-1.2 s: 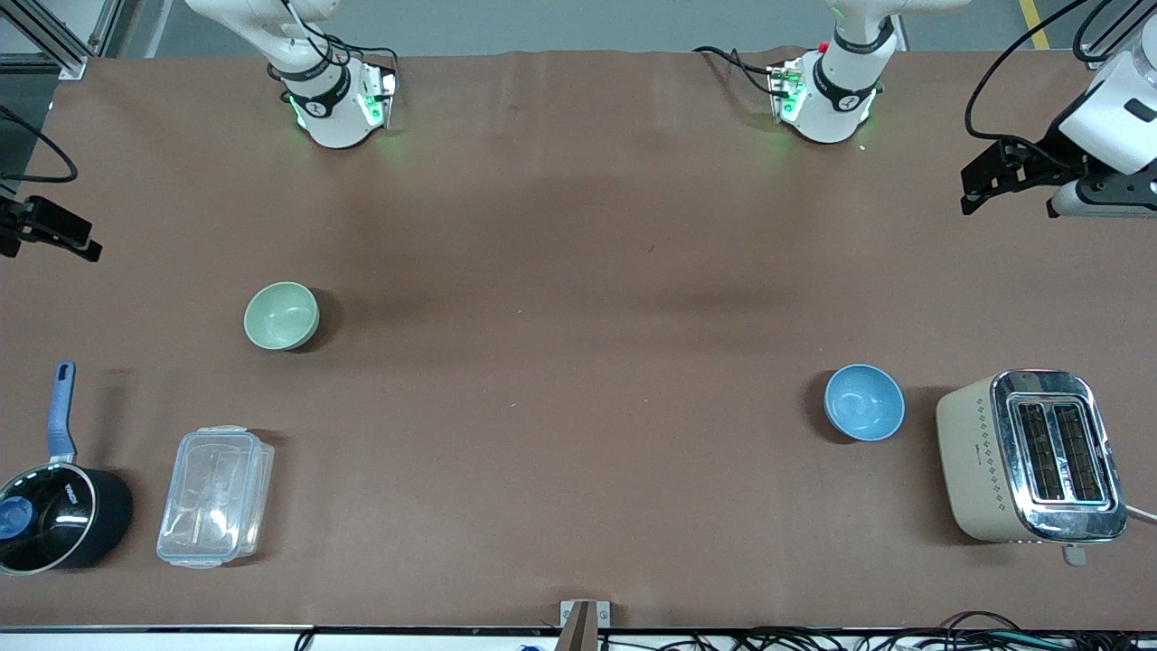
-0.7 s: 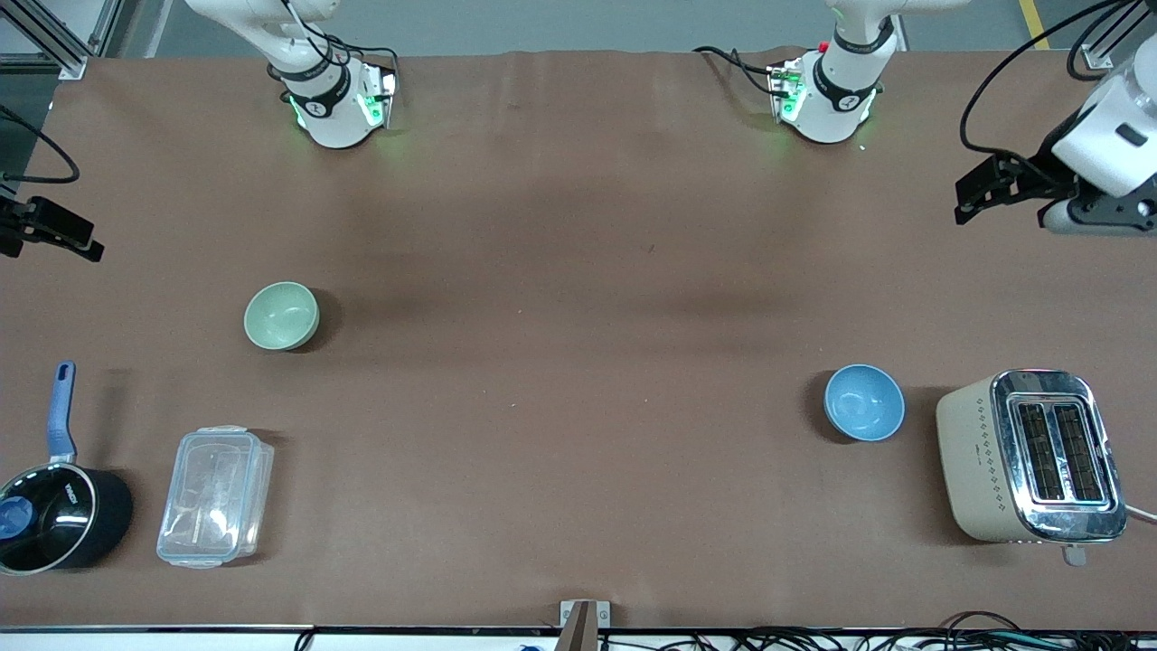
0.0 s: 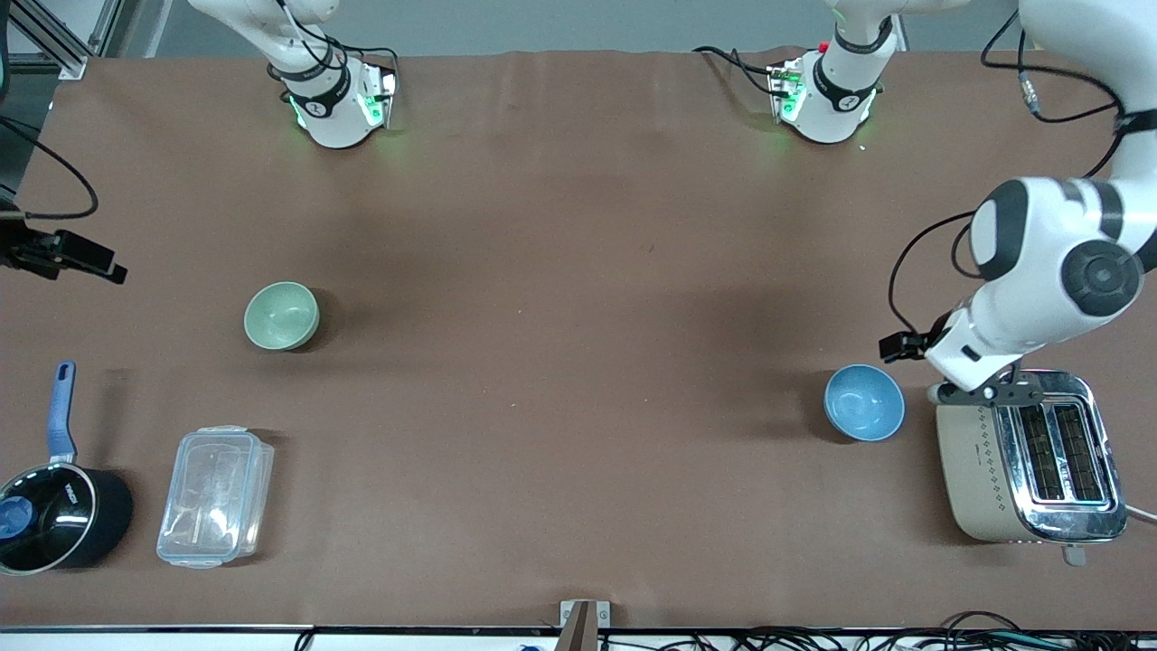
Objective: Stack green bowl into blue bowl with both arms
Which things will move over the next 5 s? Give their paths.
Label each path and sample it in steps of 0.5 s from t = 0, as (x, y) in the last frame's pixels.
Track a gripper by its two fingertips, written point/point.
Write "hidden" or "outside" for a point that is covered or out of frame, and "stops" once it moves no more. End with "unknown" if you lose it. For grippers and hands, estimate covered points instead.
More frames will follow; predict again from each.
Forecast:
green bowl: (282, 316) (282, 316) (282, 316) (284, 316) (286, 318) (263, 319) (307, 316) (382, 320) (469, 335) (521, 348) (534, 348)
blue bowl: (864, 403) (864, 403) (864, 403) (851, 406) (812, 408) (681, 381) (587, 356) (547, 345) stops
robot's left gripper: (888, 359)/(946, 360) (869, 386)/(922, 385) (867, 402)/(907, 400) (882, 403)/(894, 403) (844, 406)/(847, 406) (714, 381)/(717, 381) (604, 344)/(607, 343) (573, 342)/(585, 340) (627, 392)/(672, 375) (791, 389)/(851, 372) (930, 343)/(1003, 333)
robot's right gripper: (62, 275)/(122, 279) (159, 299)/(197, 299) (216, 311)/(246, 311) (253, 322)/(278, 319) (267, 325)/(272, 324) (249, 324)/(250, 324) (283, 311)/(285, 311) (355, 316)/(357, 316) (446, 323)/(448, 324) (501, 337)/(503, 338) (506, 340)/(508, 340)

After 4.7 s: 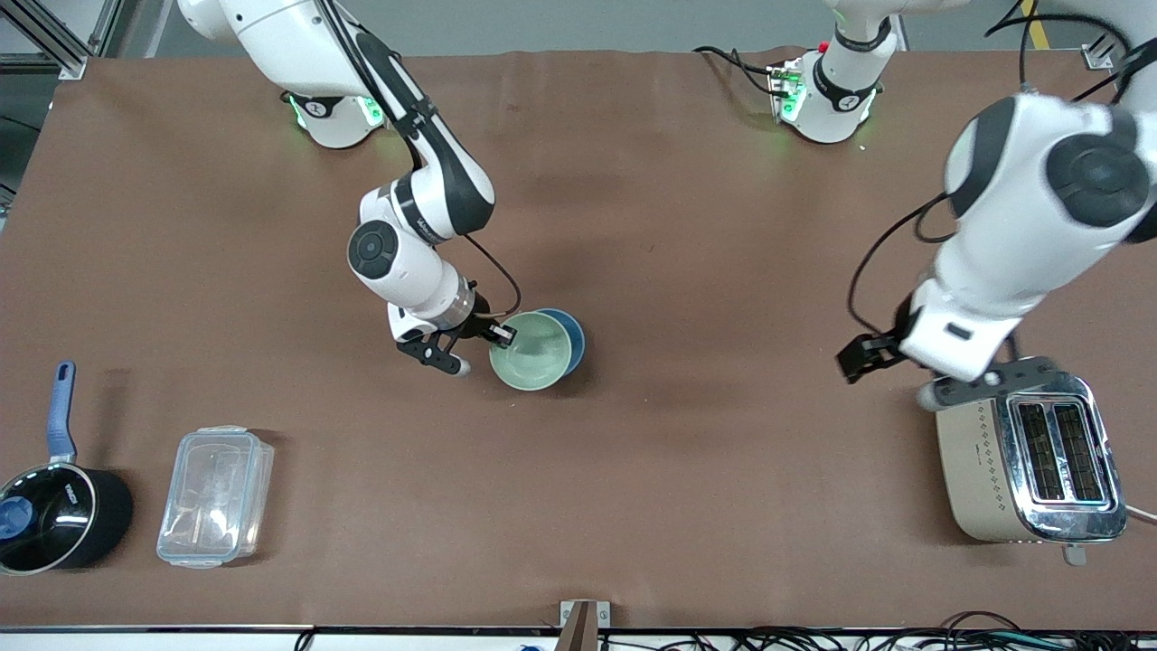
robot's left gripper: (852, 377)/(916, 362) (947, 310)/(1023, 302) (959, 252)/(1037, 250) (968, 223)/(1047, 221) stops
robot's right gripper: (504, 342)/(505, 343) (509, 337)/(511, 337) (512, 335)/(514, 335) (514, 333)/(517, 334) (510, 330)/(527, 337) (471, 323)/(502, 337) (273, 323)/(316, 339) (85, 329)/(146, 345) outside/(11, 296) outside/(10, 251) outside/(51, 245)

